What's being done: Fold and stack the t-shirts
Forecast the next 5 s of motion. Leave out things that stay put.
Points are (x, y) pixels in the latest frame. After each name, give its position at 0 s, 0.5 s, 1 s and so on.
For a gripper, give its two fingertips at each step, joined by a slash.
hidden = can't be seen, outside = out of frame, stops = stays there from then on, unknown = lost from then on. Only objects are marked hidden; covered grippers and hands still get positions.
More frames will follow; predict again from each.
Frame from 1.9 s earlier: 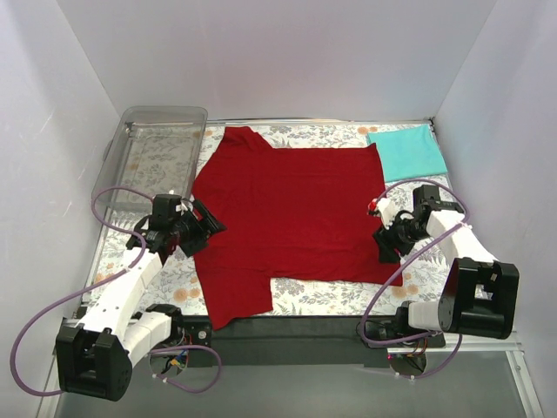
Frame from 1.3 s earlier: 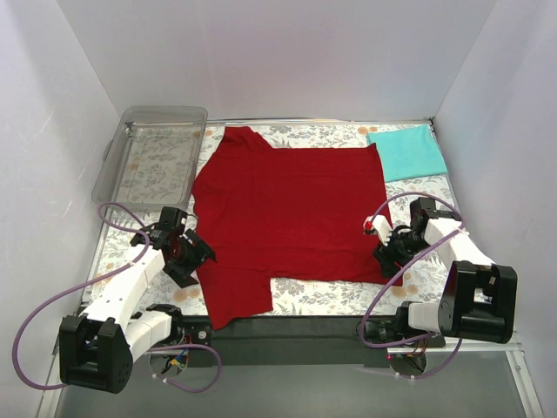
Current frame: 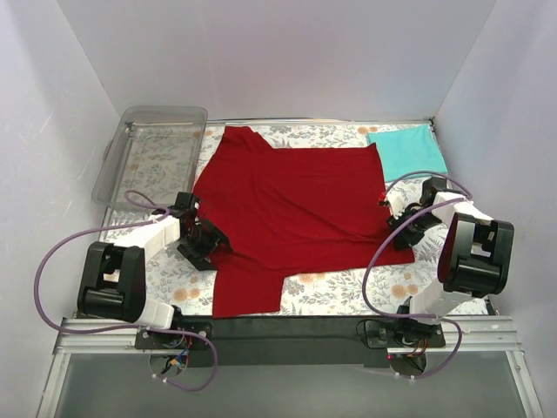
red t-shirt: (288, 216) (292, 209) (292, 209) (291, 209) (291, 209) (291, 208) (292, 205) (292, 201) stops
robot's left gripper: (215, 268)/(230, 250) (223, 234)/(238, 219) (216, 240)/(233, 229) (199, 230)/(220, 220) (166, 221)/(194, 209) (191, 213)/(218, 223) (230, 233)/(239, 260) (235, 244)/(241, 271) (230, 238)/(240, 261) (233, 236)/(242, 255) (234, 241)/(239, 251)
robot's right gripper: (395, 249)/(398, 245) (395, 227)/(404, 219) (379, 241)/(386, 224) (283, 288)/(275, 271) (260, 304)/(256, 292) (263, 278)/(263, 276) (266, 255)/(265, 254) (254, 235)/(254, 235) (255, 225)/(255, 224) stops

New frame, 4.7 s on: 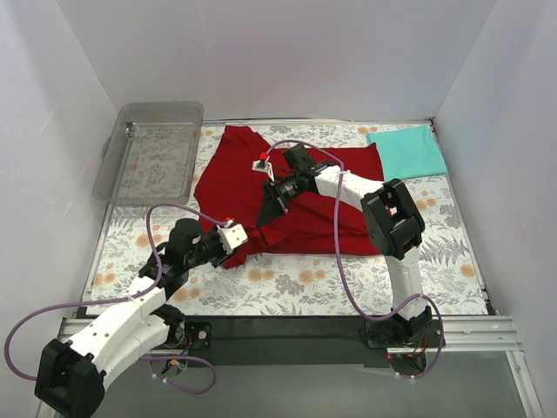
red t-shirt: (292, 199) (292, 199) (292, 199) (292, 199) (292, 199) (292, 199) (292, 199) (292, 200) (292, 200) (292, 200) (296, 181)
robot's left gripper: (234, 238)/(239, 248) (233, 241)/(237, 248) (234, 237)/(235, 240) (231, 236)/(234, 238) (225, 230)/(228, 232) (223, 230)/(225, 233) (221, 231)/(224, 233) (222, 230)/(225, 232) (222, 230)/(225, 232) (222, 231)/(225, 233) (222, 225)/(225, 228)
robot's right gripper: (255, 226)/(255, 225) (256, 224)/(256, 223) (265, 223)/(265, 216) (381, 250)/(385, 235) (410, 221)/(416, 209) (401, 224)/(409, 217) (403, 225)/(409, 221) (406, 253)/(410, 244) (411, 253)/(413, 243) (412, 247)/(414, 242) (411, 243)/(412, 242)

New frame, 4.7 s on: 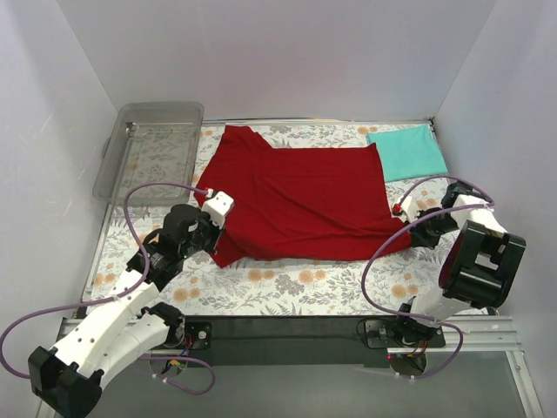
red t-shirt: (292, 200) (295, 168) (285, 149) (295, 190) (302, 228) (301, 226) (299, 214) (299, 214) (299, 214) (299, 214) (302, 221)
robot's left gripper: (222, 228)/(225, 230) (192, 154)/(197, 156) (87, 67)/(95, 69) (41, 43)/(50, 44) (222, 100)/(225, 102) (232, 127)/(234, 128) (221, 129)/(224, 130) (219, 132)/(221, 132) (221, 139)/(223, 140) (223, 135)/(226, 136) (224, 142)/(226, 144)
robot's right gripper: (411, 246)/(412, 244) (442, 145)/(443, 143) (504, 43)/(508, 40) (537, 27)/(542, 25) (423, 131)/(425, 130) (377, 142)/(379, 141) (384, 132)/(385, 131) (393, 134)/(394, 134) (393, 138)/(394, 137) (391, 142)/(392, 142) (390, 133)/(391, 131)

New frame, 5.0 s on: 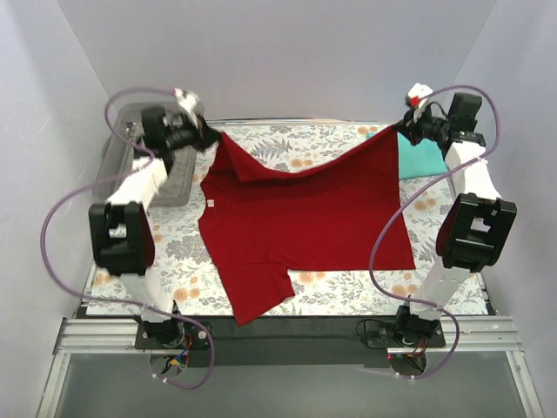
red t-shirt: (302, 221) (301, 216) (302, 210) (304, 206) (303, 204) (303, 204) (303, 206) (304, 208) stops
robot's left gripper: (222, 135)/(224, 136) (223, 147)/(225, 146) (220, 126)/(221, 126) (210, 123)/(212, 123) (202, 115)/(204, 115) (212, 124)/(213, 124) (212, 126)/(214, 126) (223, 130)/(224, 130) (222, 137)/(224, 138) (217, 134)/(219, 135) (217, 143)/(220, 143)
robot's right gripper: (393, 127)/(394, 126) (389, 147)/(390, 146) (393, 126)/(394, 125) (404, 118)/(405, 117) (408, 112)/(409, 111) (396, 111)/(397, 110) (392, 124)/(393, 123) (395, 118)/(397, 117) (393, 125)/(394, 125) (391, 126)/(392, 125) (392, 133)/(393, 132)

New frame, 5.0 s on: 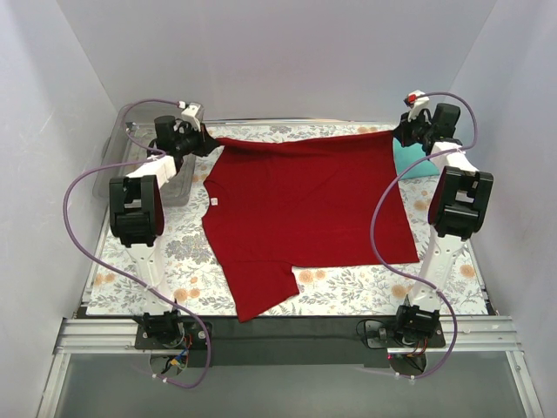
red t-shirt: (302, 211) (301, 212) (301, 215) (301, 218) stops
robot's left gripper: (217, 143)/(220, 143) (216, 145)/(218, 146) (214, 151)/(216, 152) (216, 155)/(218, 156) (221, 156)/(223, 157) (221, 163)/(224, 164) (220, 164)/(223, 165) (220, 166)/(222, 167) (220, 171)/(222, 172) (218, 175)/(223, 176) (210, 163)/(224, 169)
robot's right gripper: (392, 133)/(393, 132) (396, 138)/(397, 137) (395, 141)/(396, 141) (396, 146)/(397, 145) (402, 149)/(404, 148) (401, 154)/(402, 153) (401, 160)/(402, 159) (399, 171)/(400, 170) (399, 174)/(401, 174) (397, 180)/(402, 177) (397, 174)/(405, 169)

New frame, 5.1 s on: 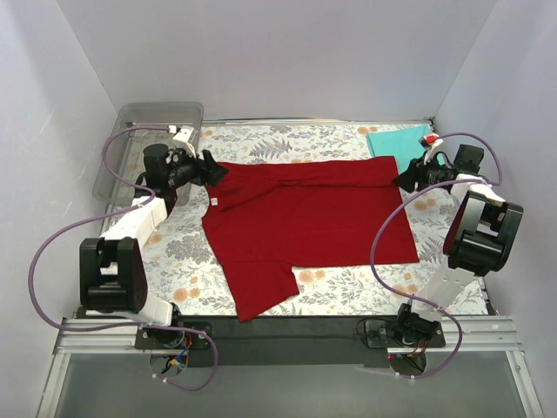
robot's left gripper: (212, 165)/(228, 170) (246, 176)/(261, 176) (249, 179)/(258, 180) (254, 183)/(257, 183) (256, 188)/(259, 189) (263, 197)/(266, 197) (268, 200)/(270, 201) (270, 200)/(272, 201) (273, 202)/(275, 202) (273, 198)/(276, 199) (273, 201)/(282, 204)
robot's right gripper: (391, 181)/(399, 176) (377, 199)/(384, 195) (376, 204)/(382, 200) stops

